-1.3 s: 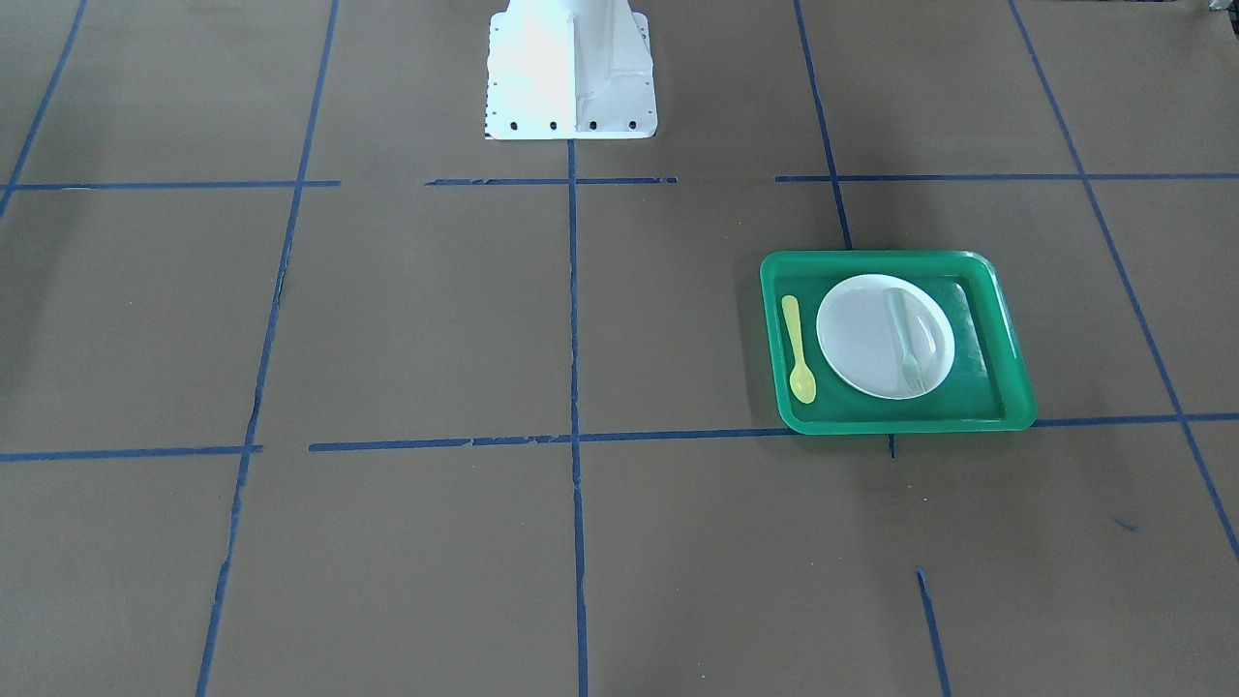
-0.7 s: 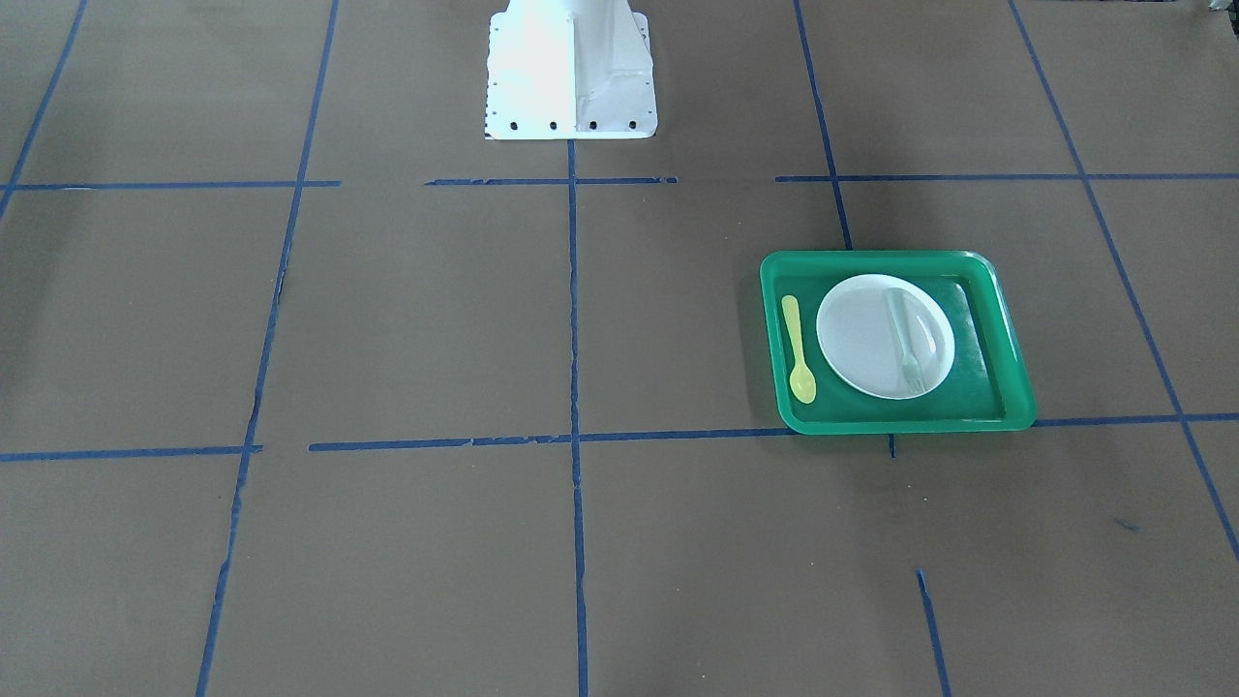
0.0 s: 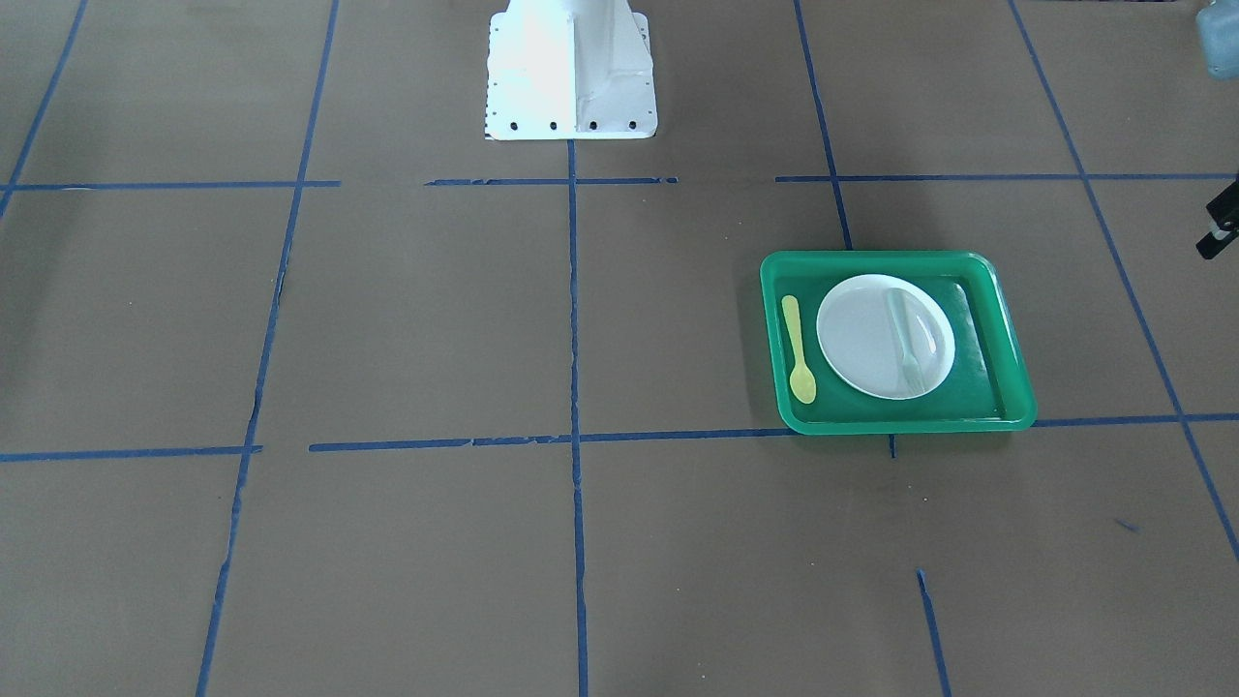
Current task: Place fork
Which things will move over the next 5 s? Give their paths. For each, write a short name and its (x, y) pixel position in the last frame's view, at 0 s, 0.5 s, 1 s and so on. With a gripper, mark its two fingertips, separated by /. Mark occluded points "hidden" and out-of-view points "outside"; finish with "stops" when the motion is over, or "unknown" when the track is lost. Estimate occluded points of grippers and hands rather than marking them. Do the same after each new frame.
pale green fork: (904, 339) (904, 339) (904, 339) (904, 339) (904, 339) (907, 340) (918, 336) (956, 331) (988, 338) stops
robot's left gripper: outside/(1203, 257) (1093, 310)/(1023, 302) (967, 322)/(904, 316) (931, 326)/(877, 322) (923, 325)/(873, 321) (905, 325)/(885, 323) (902, 317)/(888, 316) (952, 307)/(939, 307) (977, 314)/(964, 315) (977, 327)/(964, 326) (977, 328)/(962, 327)

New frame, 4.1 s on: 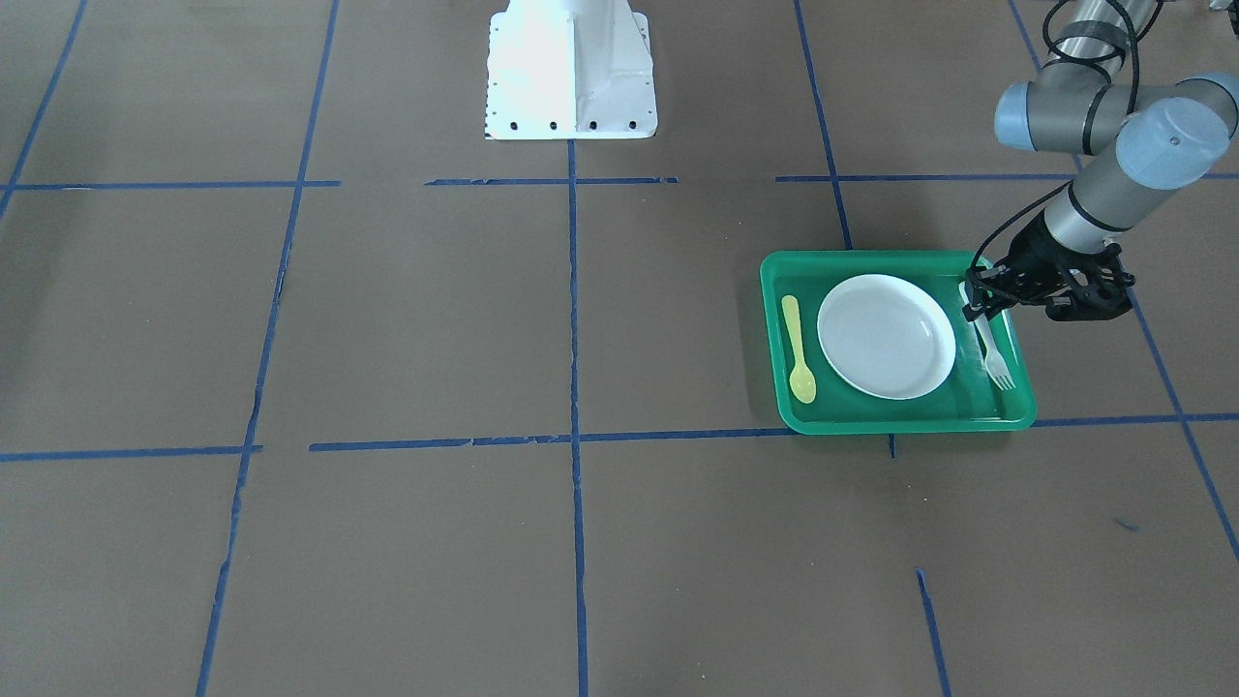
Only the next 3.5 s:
robot's left gripper: (977, 318)/(964, 318) (977, 328)/(965, 328) (980, 328)/(960, 327) (998, 320)/(960, 315) (1144, 305)/(1089, 301) outside outside outside

